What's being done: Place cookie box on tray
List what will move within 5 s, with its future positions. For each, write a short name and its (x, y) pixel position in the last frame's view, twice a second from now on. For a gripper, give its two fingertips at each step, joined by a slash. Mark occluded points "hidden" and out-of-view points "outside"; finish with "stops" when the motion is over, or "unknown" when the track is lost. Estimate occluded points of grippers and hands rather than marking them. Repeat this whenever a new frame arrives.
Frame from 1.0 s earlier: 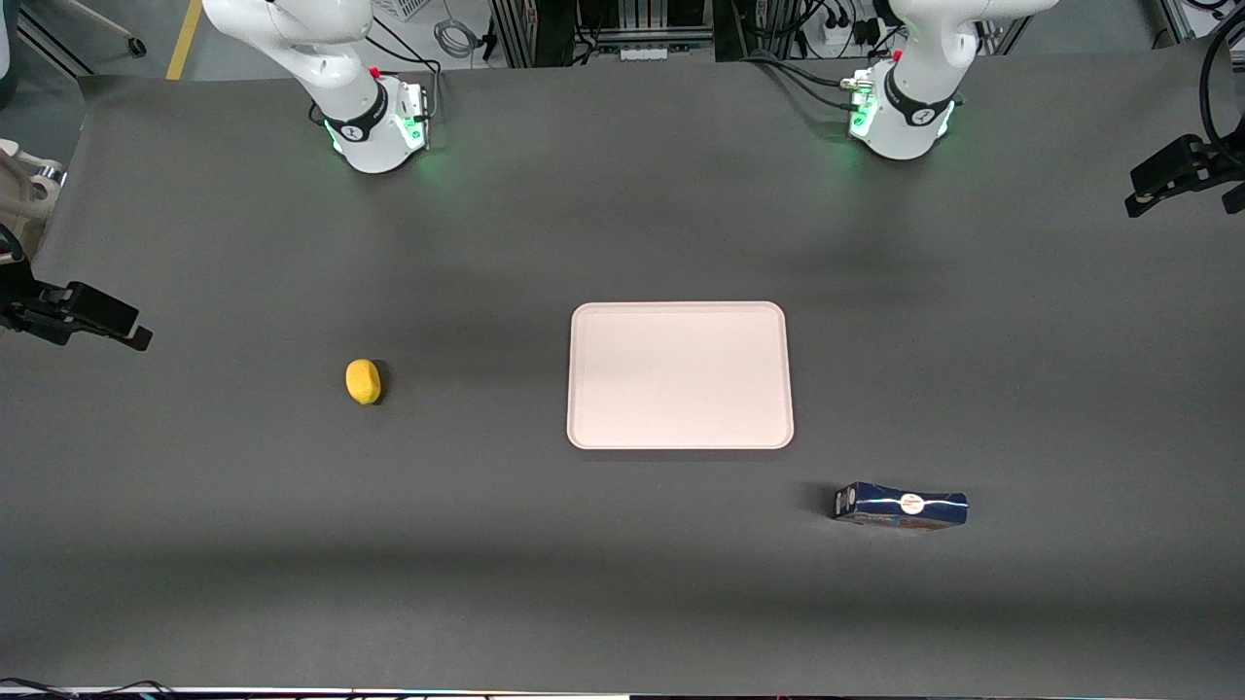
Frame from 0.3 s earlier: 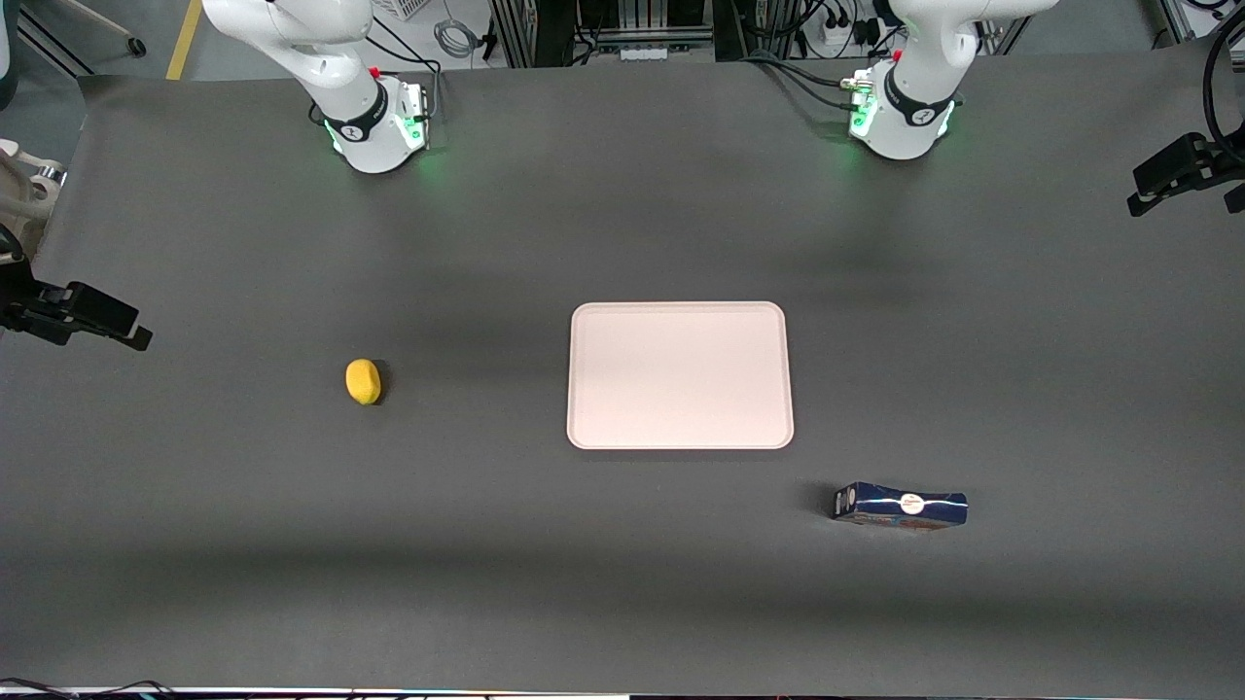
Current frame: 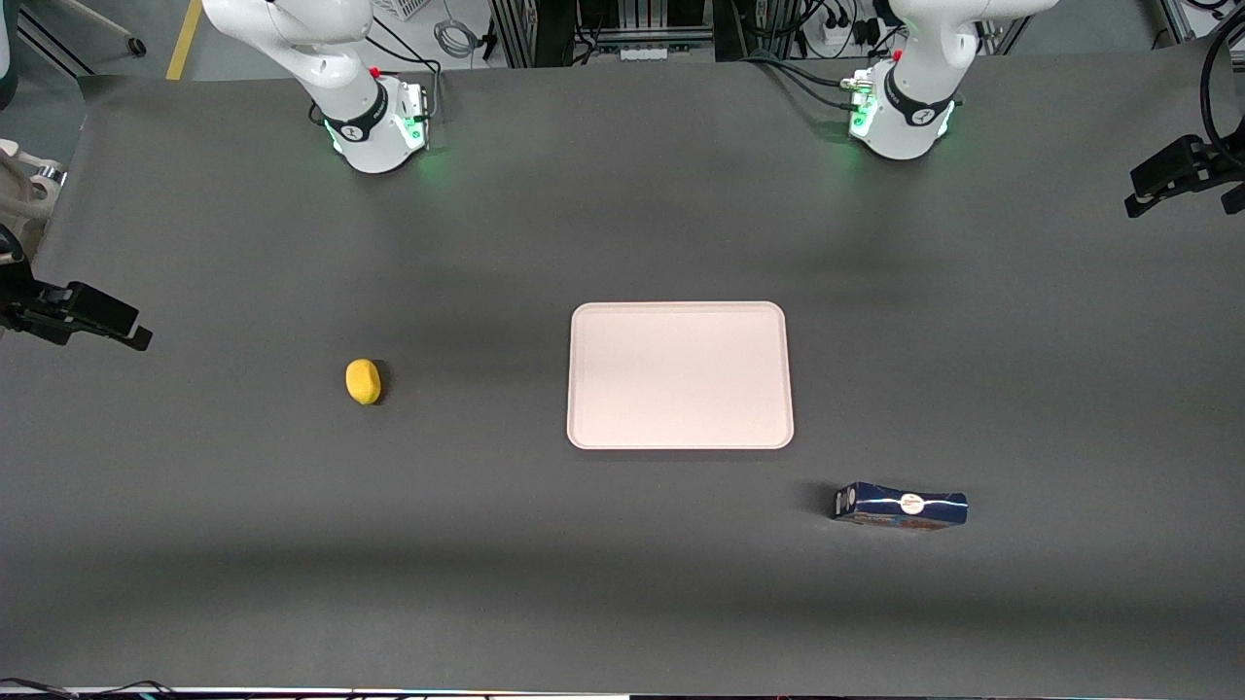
blue cookie box: (901, 507) (901, 507) (901, 507) (901, 507) (901, 507) (901, 507) (900, 507) (895, 504) (940, 483) (1025, 366) (900, 277)
right gripper: (1126, 200)/(1132, 216) (1144, 187)/(1152, 204) (1157, 219)/(1171, 233) (1044, 421)/(1071, 440) (966, 483)/(980, 524) (917, 496)/(929, 538) (908, 495)/(912, 540) (907, 492)/(902, 525) (952, 469)/(943, 500) (1037, 354)/(1021, 383) (915, 280)/(886, 289)

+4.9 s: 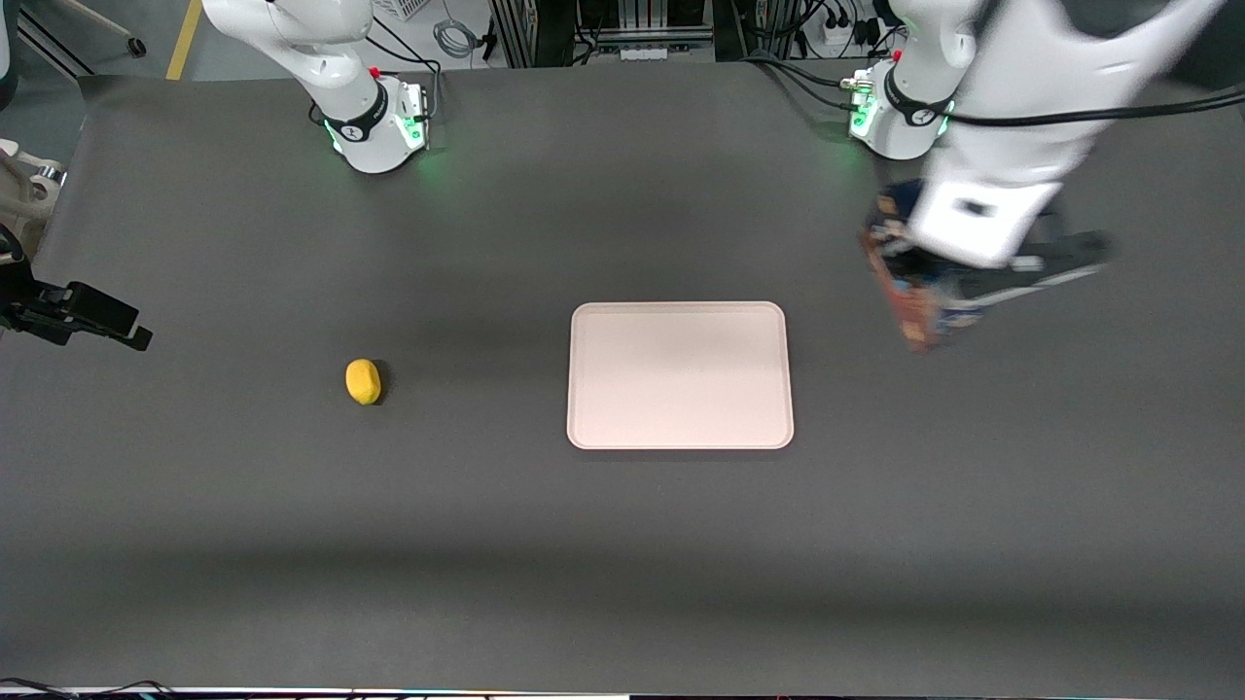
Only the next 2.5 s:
blue cookie box: (918, 266) (802, 338) (773, 363) stops
right gripper: (934, 268)/(905, 278) (814, 344)/(783, 348) (786, 362)/(755, 363) (788, 360)/(749, 362) (839, 356)/(806, 360) (1053, 193)/(1058, 225)

